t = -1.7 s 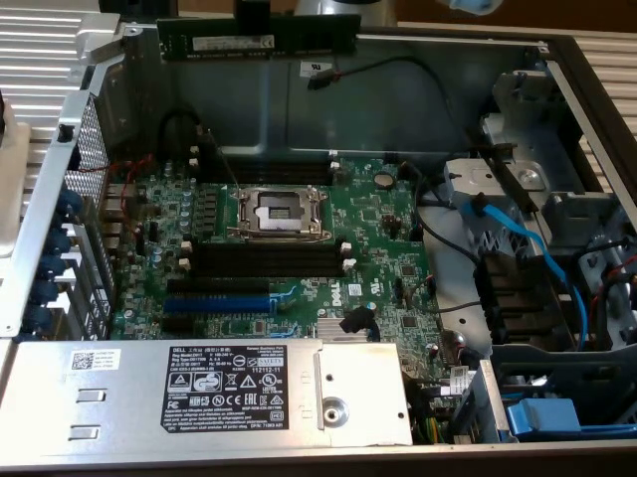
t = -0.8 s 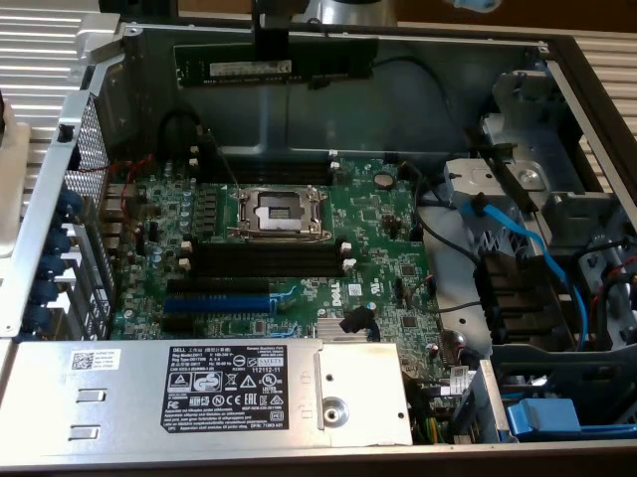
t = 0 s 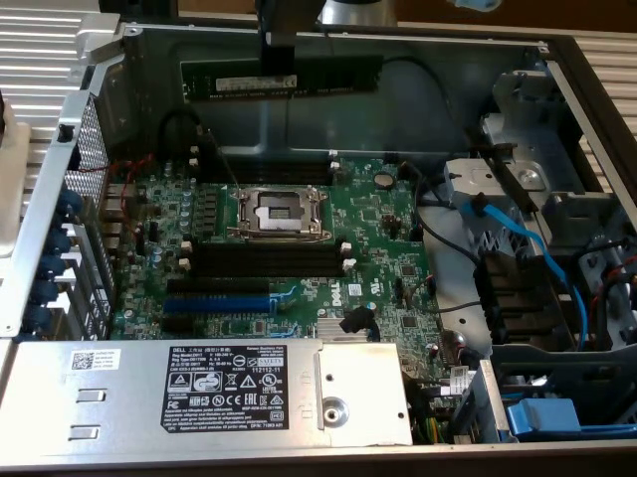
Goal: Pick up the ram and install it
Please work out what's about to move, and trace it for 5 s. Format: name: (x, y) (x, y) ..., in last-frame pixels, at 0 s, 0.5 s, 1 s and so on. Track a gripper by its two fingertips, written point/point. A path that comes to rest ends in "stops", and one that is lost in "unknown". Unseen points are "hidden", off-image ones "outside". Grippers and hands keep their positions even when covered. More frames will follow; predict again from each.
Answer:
green RAM stick: (282, 79) (282, 80) (282, 81) (282, 83) (282, 84) (281, 86) (280, 90) (279, 94) (279, 103) (279, 113) (279, 123)
gripper: (270, 69)/(271, 71) (271, 71)/(271, 73) (271, 72)/(271, 73) (271, 72)/(271, 74) (270, 76)/(270, 77) (270, 81)/(270, 83) (268, 84)/(269, 86) (268, 90)/(269, 92) (268, 100)/(268, 102) (268, 111)/(268, 112) (268, 121)/(268, 123)

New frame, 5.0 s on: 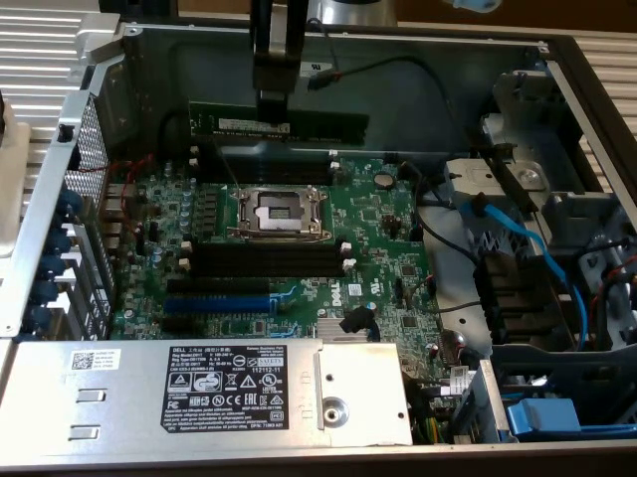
green RAM stick: (279, 123) (276, 131) (275, 138) (275, 143) (276, 148) (272, 157) (272, 162) (274, 168) (274, 175) (275, 180) (275, 183)
gripper: (268, 121)/(268, 123) (266, 131)/(265, 133) (267, 138)/(266, 139) (269, 142)/(269, 144) (267, 147)/(267, 149) (262, 157)/(262, 158) (262, 162)/(262, 164) (265, 167)/(265, 169) (265, 176)/(265, 177) (265, 184)/(265, 185) (265, 185)/(266, 187)

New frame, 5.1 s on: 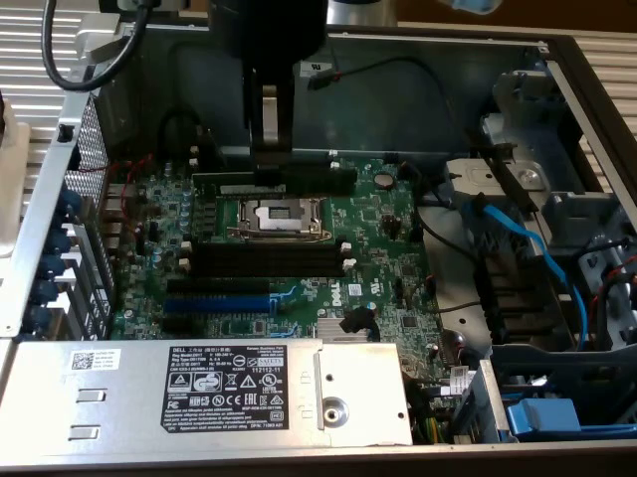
green RAM stick: (275, 184) (274, 192) (274, 199) (274, 207) (273, 212) (270, 217) (269, 220) (270, 223) (271, 226) (271, 231) (270, 235)
gripper: (266, 187)/(266, 189) (266, 199)/(266, 201) (266, 206)/(266, 208) (265, 211)/(265, 212) (263, 215)/(263, 217) (261, 221)/(261, 223) (260, 225)/(260, 227) (261, 226)/(261, 228) (263, 229)/(264, 231) (264, 235)/(264, 236) (264, 240)/(264, 241)

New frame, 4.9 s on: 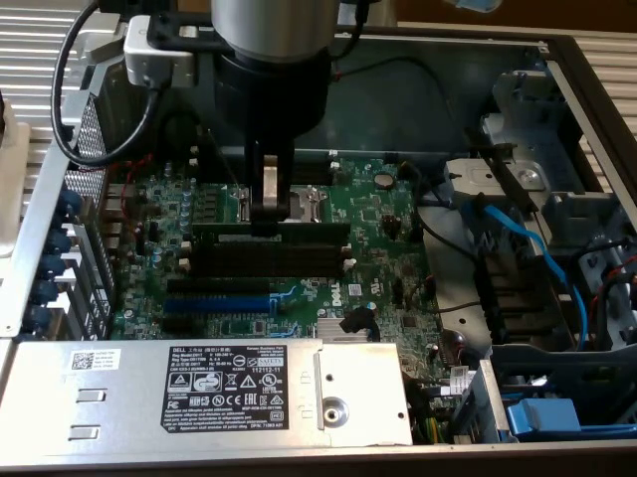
gripper: (264, 239)/(264, 241) (263, 242)/(263, 244) (261, 243)/(261, 245) (264, 244)/(264, 246) (264, 245)/(264, 247) (264, 247)/(264, 249) (262, 248)/(263, 250) stops

